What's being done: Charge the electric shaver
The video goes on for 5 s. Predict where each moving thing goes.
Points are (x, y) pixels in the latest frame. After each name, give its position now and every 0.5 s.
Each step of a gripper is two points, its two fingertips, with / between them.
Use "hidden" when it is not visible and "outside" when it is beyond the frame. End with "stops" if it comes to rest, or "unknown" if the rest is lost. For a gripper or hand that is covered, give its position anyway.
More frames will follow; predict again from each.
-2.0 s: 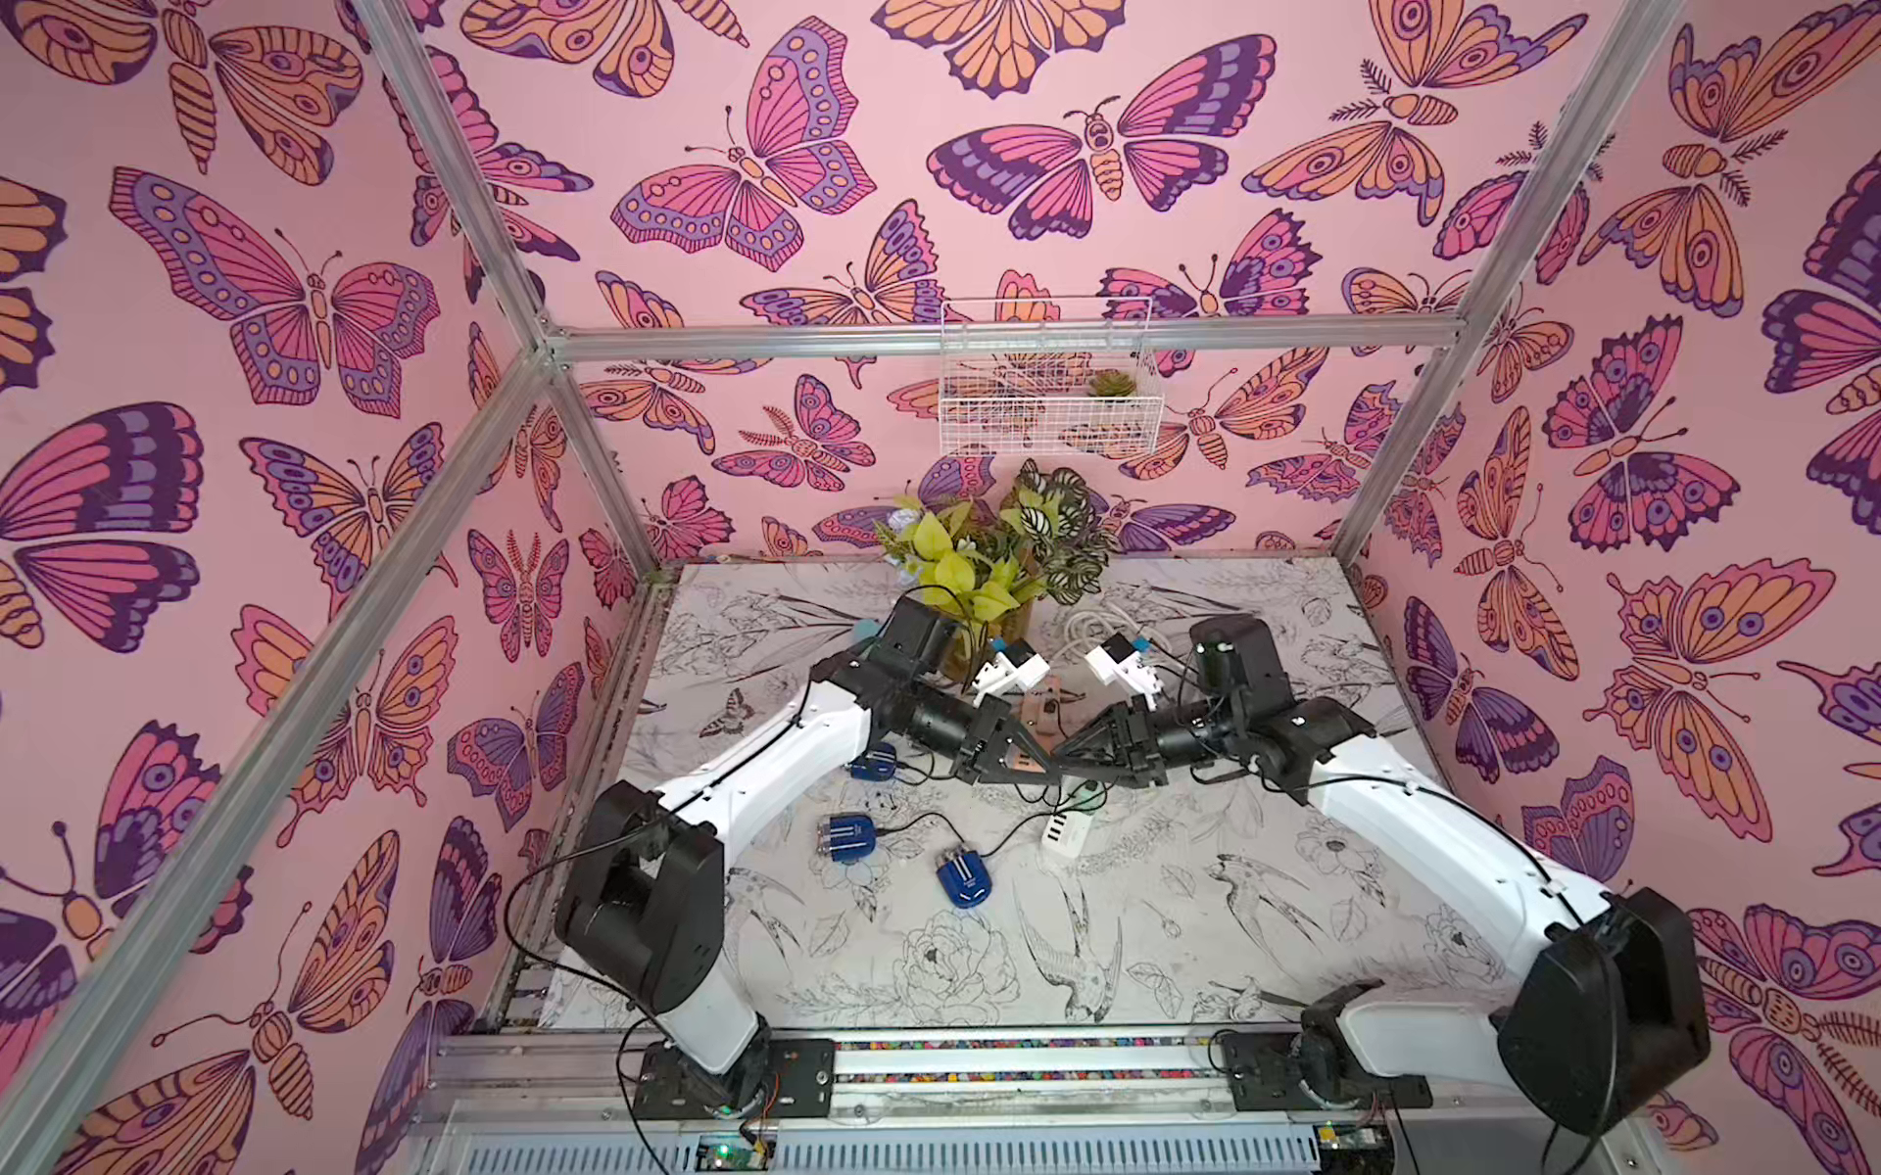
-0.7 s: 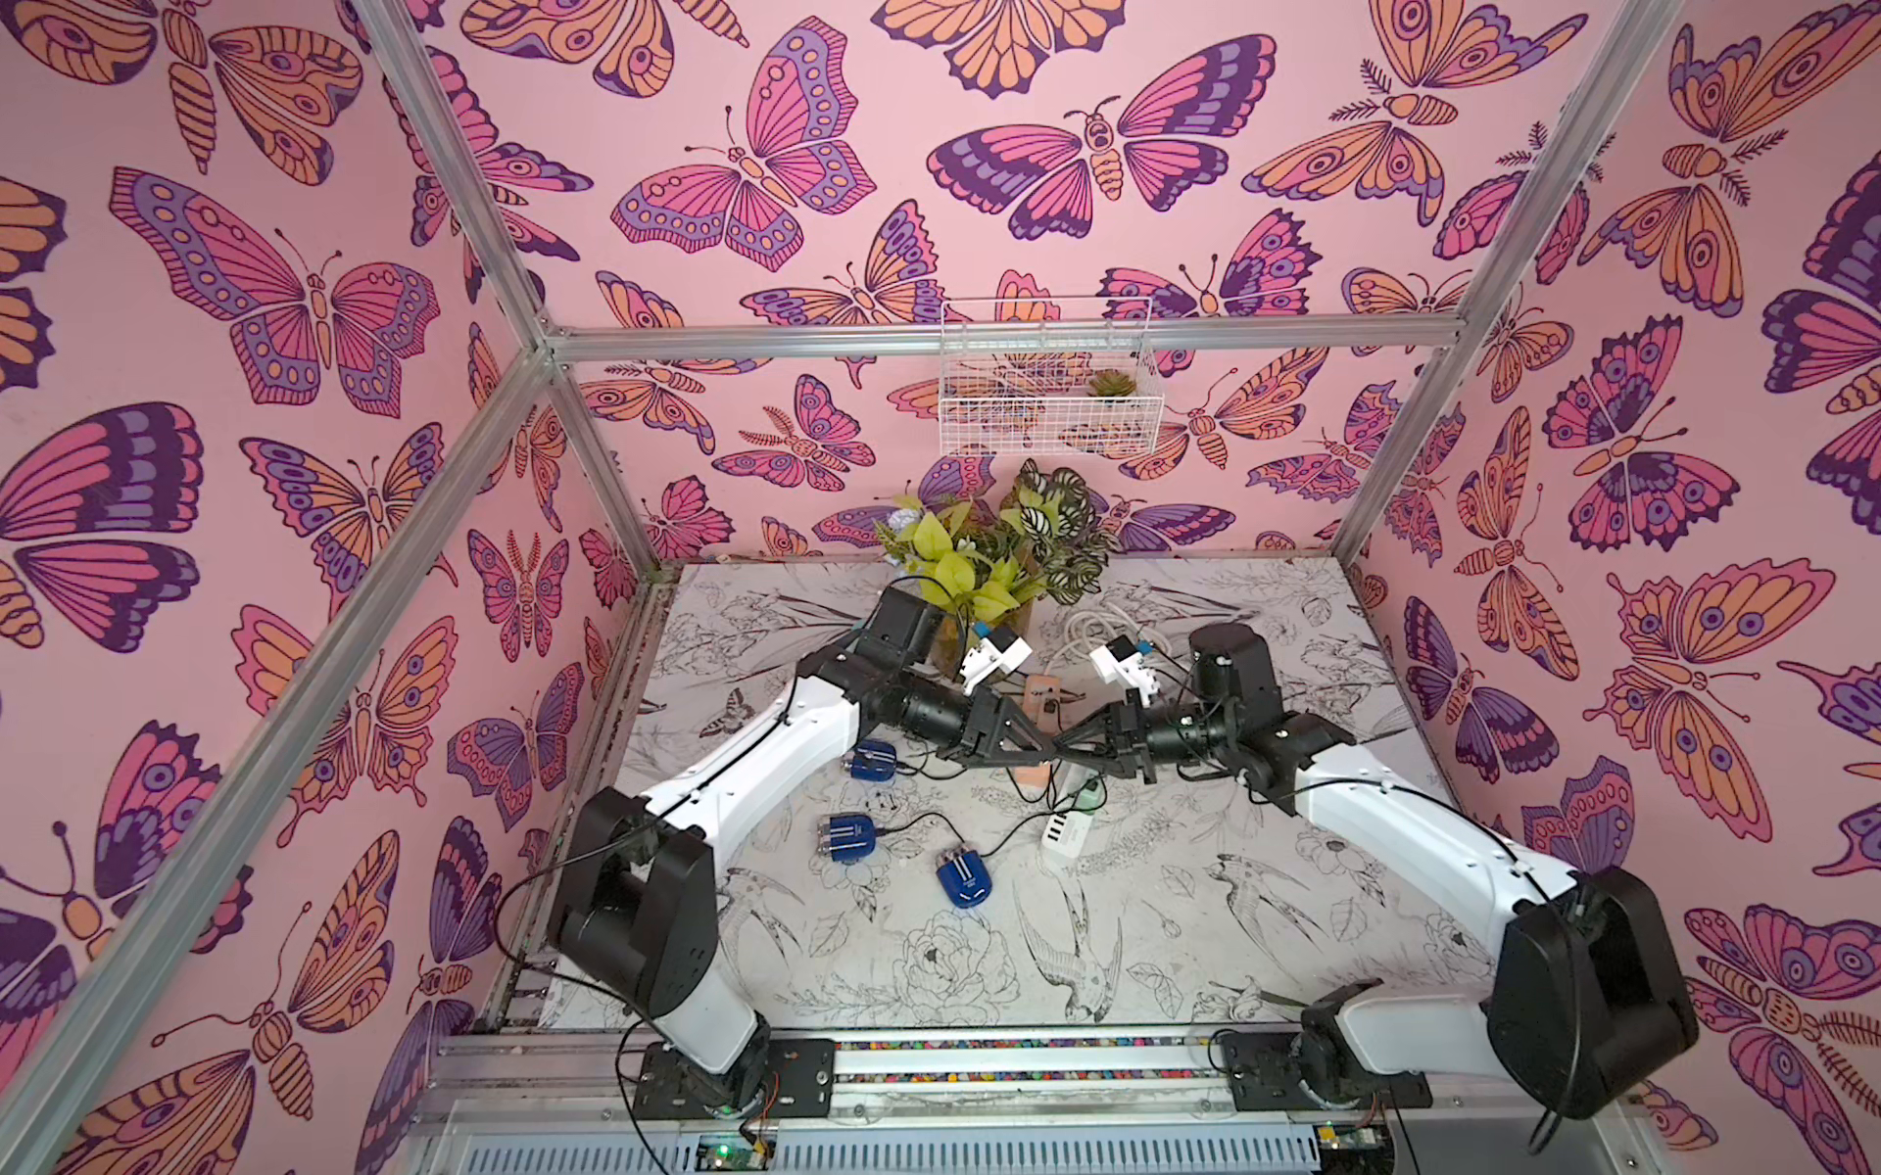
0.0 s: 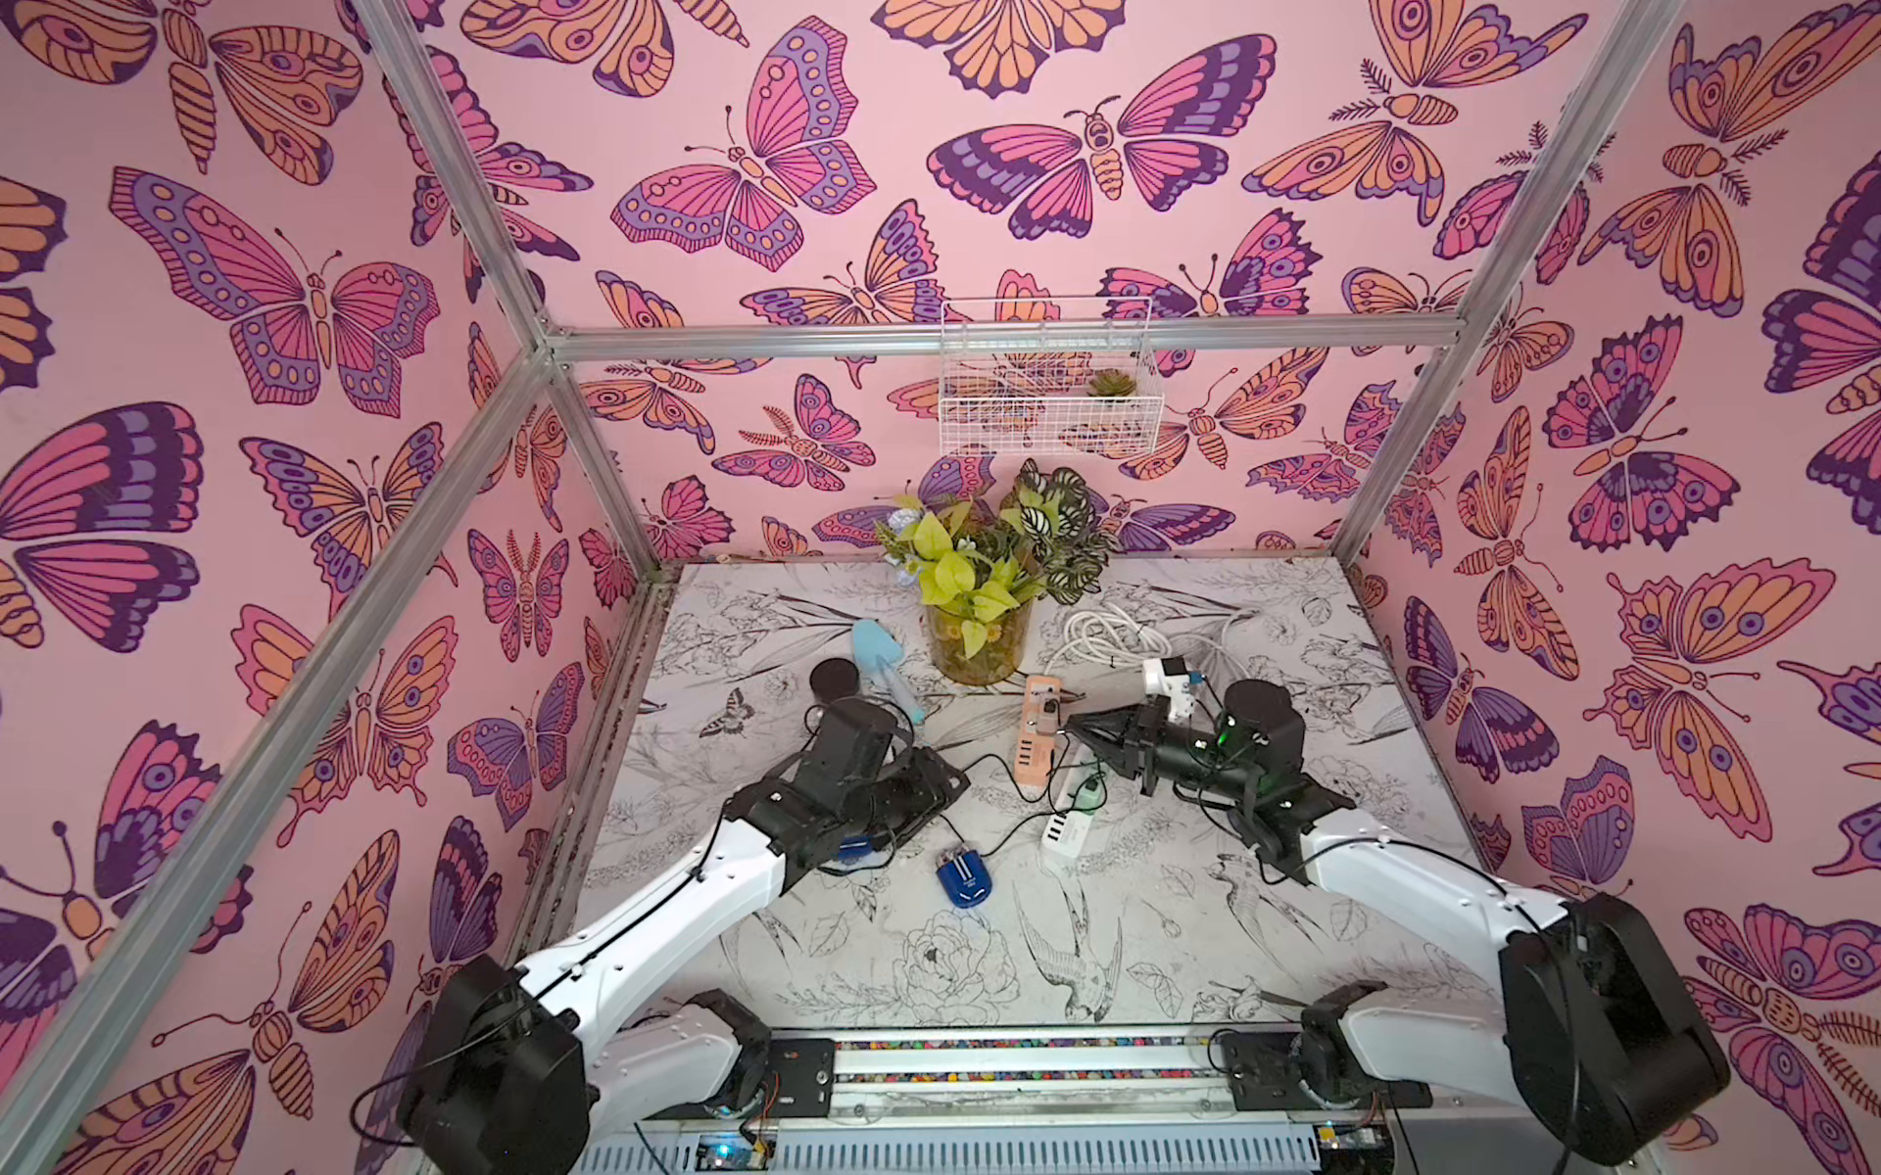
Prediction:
blue electric shaver: (964, 875) (964, 875) (964, 878) (952, 896) (949, 896) (929, 784) (920, 708) (934, 713) stops
robot's left gripper: (938, 806)/(967, 781) (920, 902)/(966, 853) (937, 895)/(983, 851) (927, 913)/(966, 880) (928, 915)/(961, 884) (917, 804)/(942, 761) (923, 736)/(927, 688) (941, 738)/(940, 690) stops
robot's right gripper: (1069, 722)/(1069, 724) (1075, 713)/(1075, 715) (1078, 711)/(1079, 713) (1088, 707)/(1088, 709) (1089, 710)/(1089, 712) (1092, 697)/(1093, 699) (1025, 698)/(1026, 699) (994, 694)/(995, 695) stops

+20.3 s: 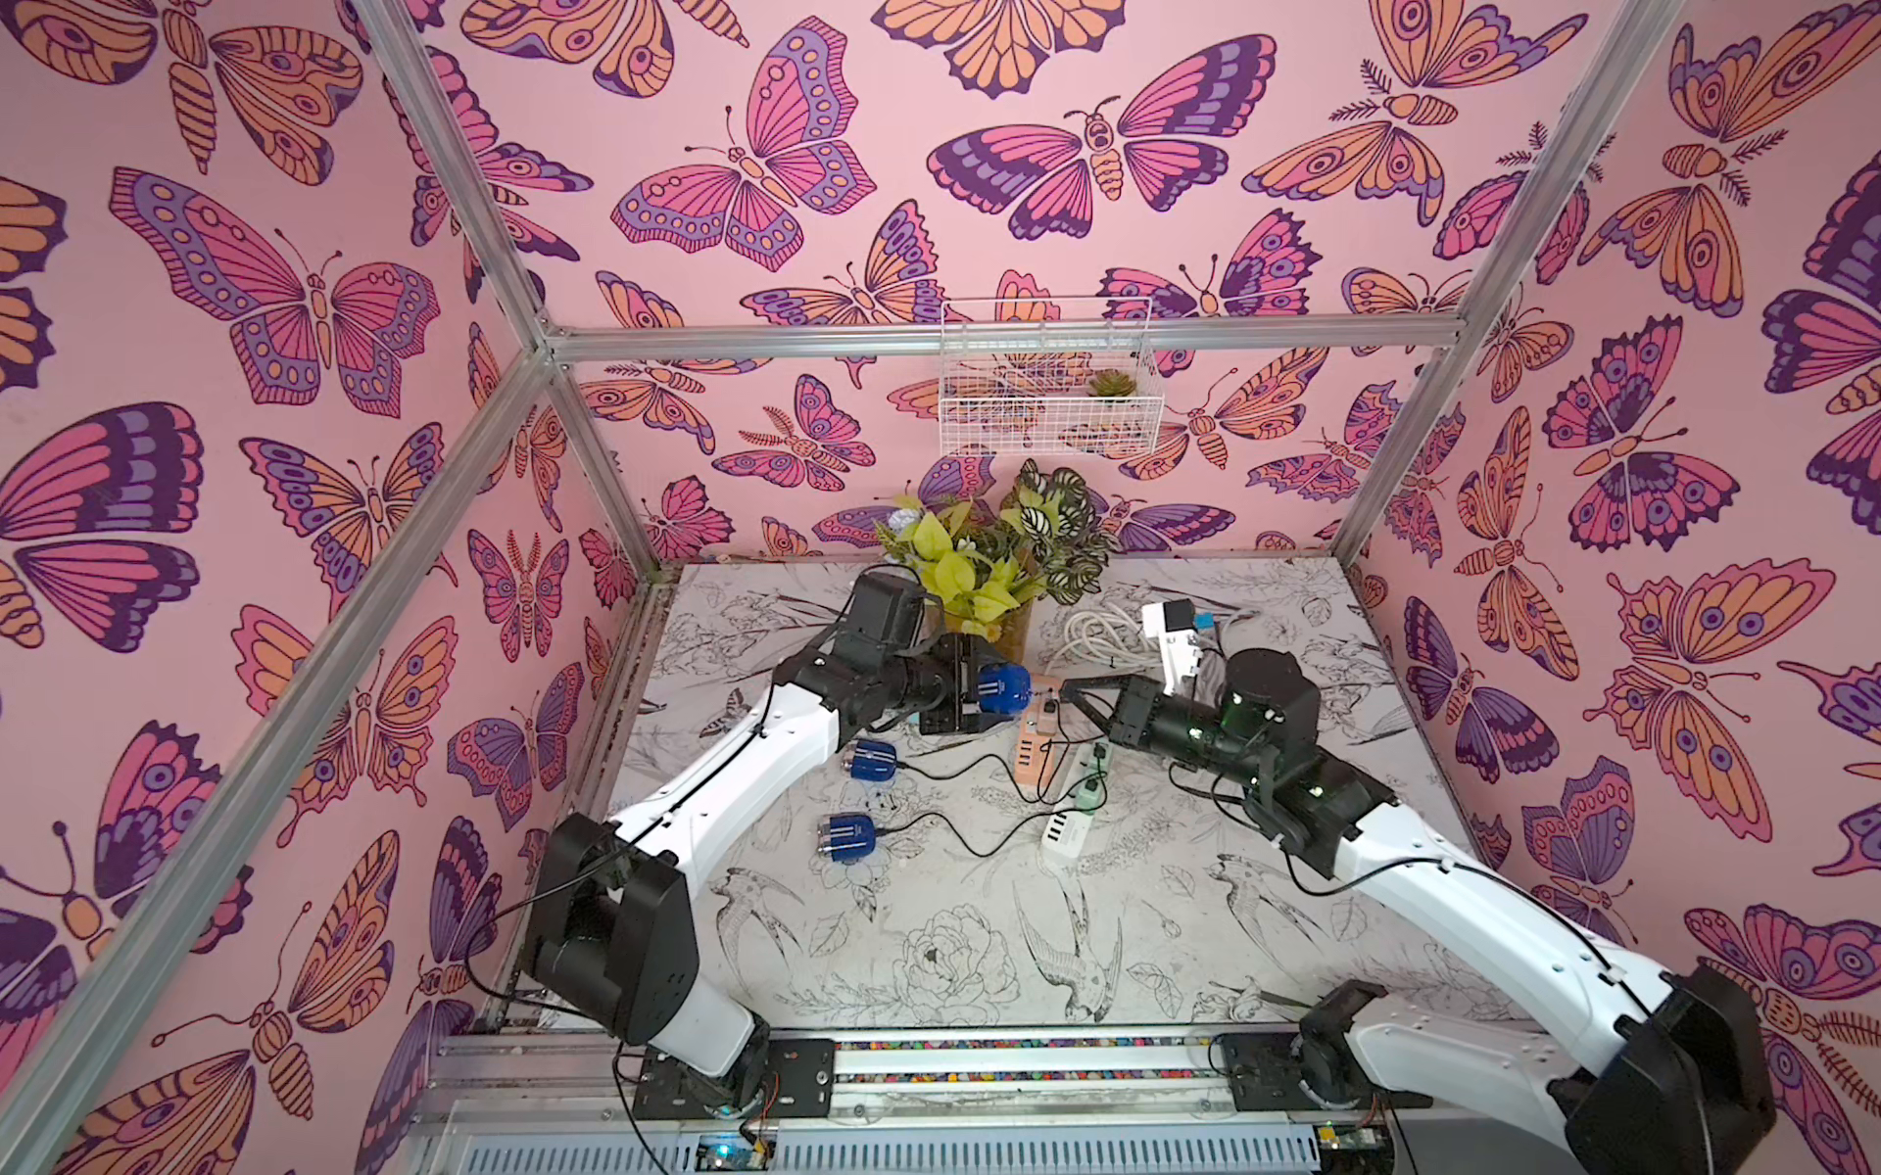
blue electric shaver: (996, 687) (996, 687) (996, 687) (999, 690) (997, 690) (990, 687) (981, 683) (973, 679) (944, 753) (916, 827) (888, 902)
black charging cable: (1049, 749) (1043, 749) (1043, 749) (1043, 749) (1043, 749) (1042, 746) (1040, 742) (1038, 737) (1028, 781) (1018, 825) (1008, 869)
robot's left gripper: (1012, 715)/(1011, 667) (1012, 715)/(1011, 667) (1013, 716)/(1012, 668) (1015, 717)/(1014, 669) (1013, 716)/(1012, 668) (1010, 715)/(1009, 667) (997, 708)/(994, 662) (991, 702)/(987, 656) (993, 715)/(990, 667) (917, 852)/(918, 803) (887, 932)/(893, 887)
robot's right gripper: (1063, 686)/(1065, 687) (1038, 686)/(1039, 686) (1035, 681)/(1037, 682) (1035, 680)/(1037, 680) (1031, 679)/(1033, 679) (1026, 680)/(1029, 680) (1006, 675)/(1008, 675) (1003, 669)/(1005, 669) (1048, 680)/(1072, 689) (1092, 675)/(1123, 692) (1064, 726)/(1088, 741)

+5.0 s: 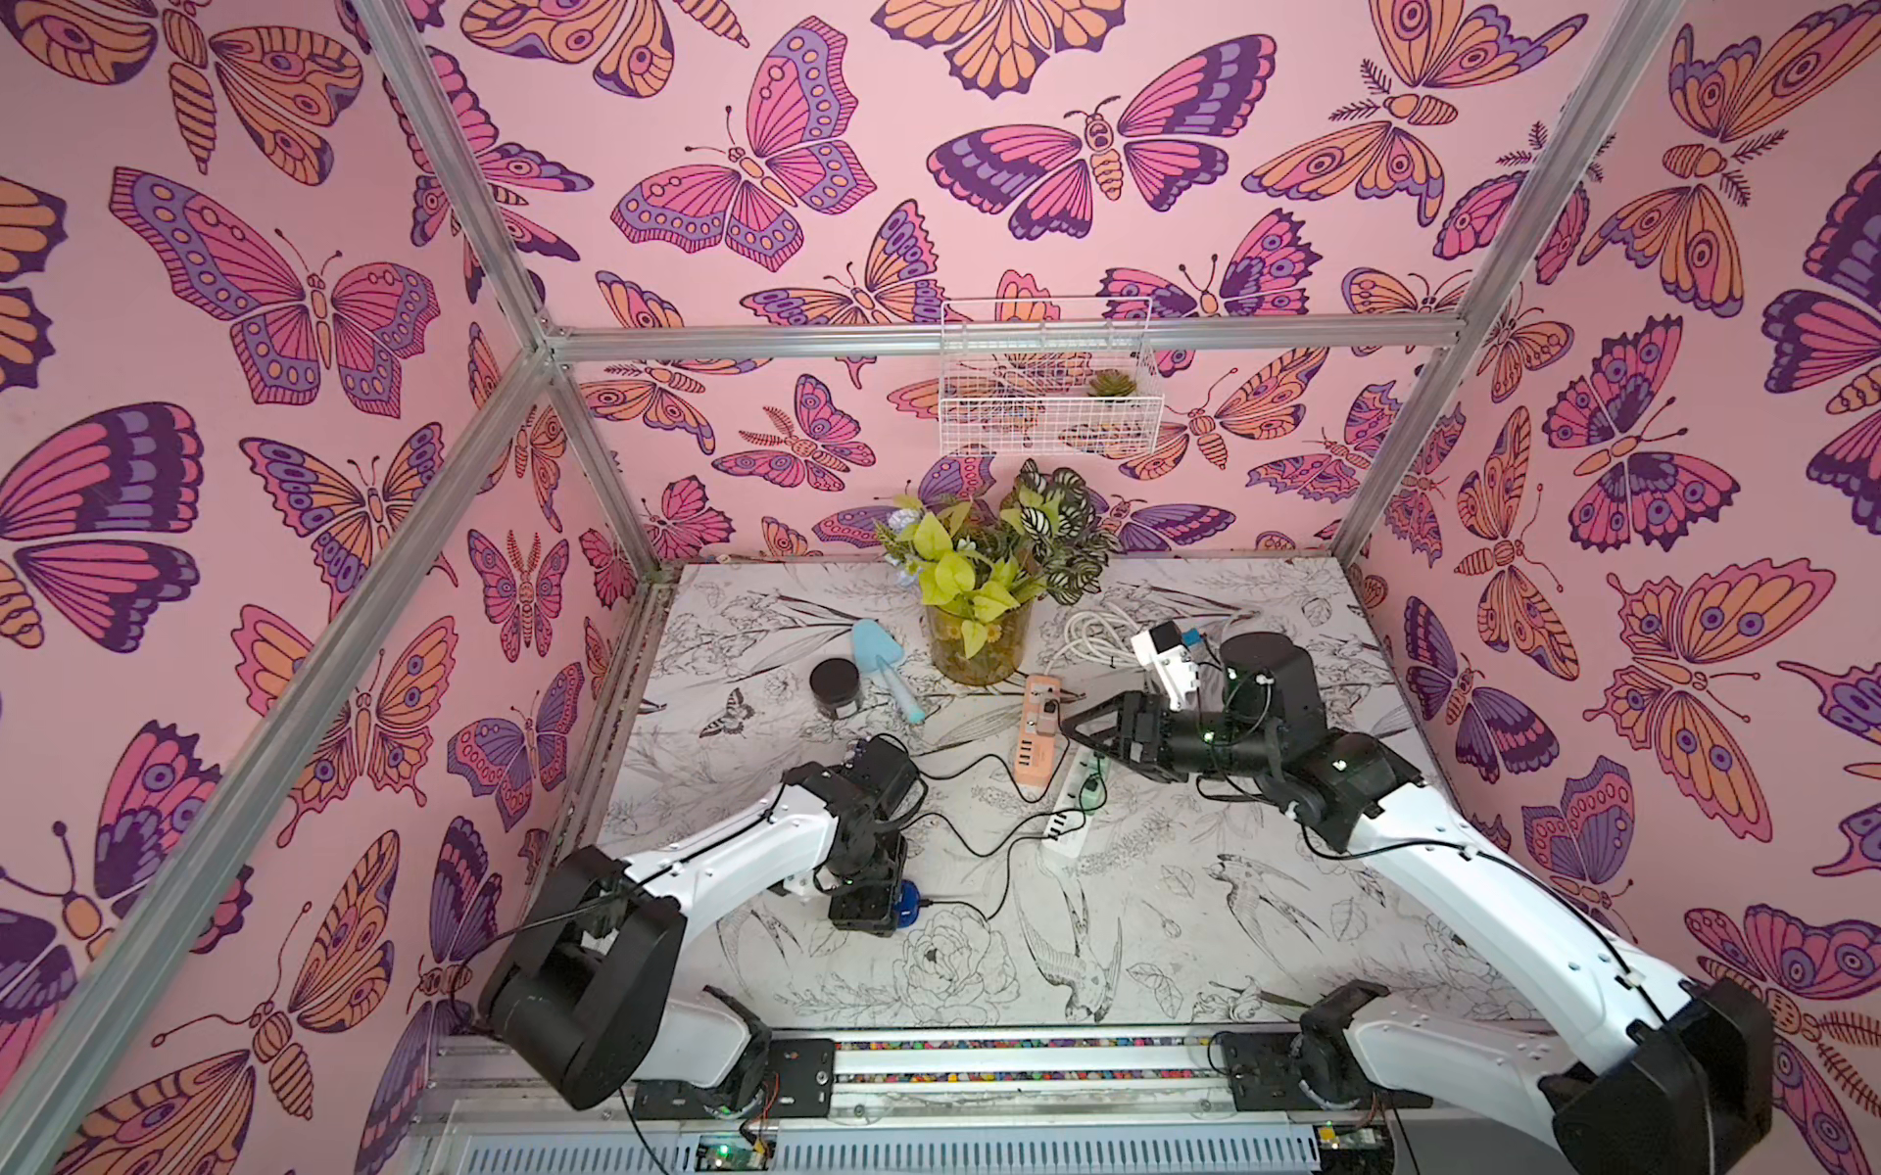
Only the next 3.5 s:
robot's left gripper: (887, 932)/(893, 887) (888, 942)/(895, 890) (881, 949)/(892, 876) (819, 853)/(872, 785) (748, 781)/(834, 754) (662, 789)/(738, 754) (702, 753)/(773, 735) (711, 741)/(782, 726)
robot's right gripper: (1064, 726)/(1088, 741) (1061, 745)/(1083, 760) (1065, 767)/(1083, 778) (1084, 778)/(1122, 787) (1185, 705)/(1259, 721) (1257, 746)/(1335, 769) (1250, 709)/(1324, 726) (1245, 710)/(1318, 726)

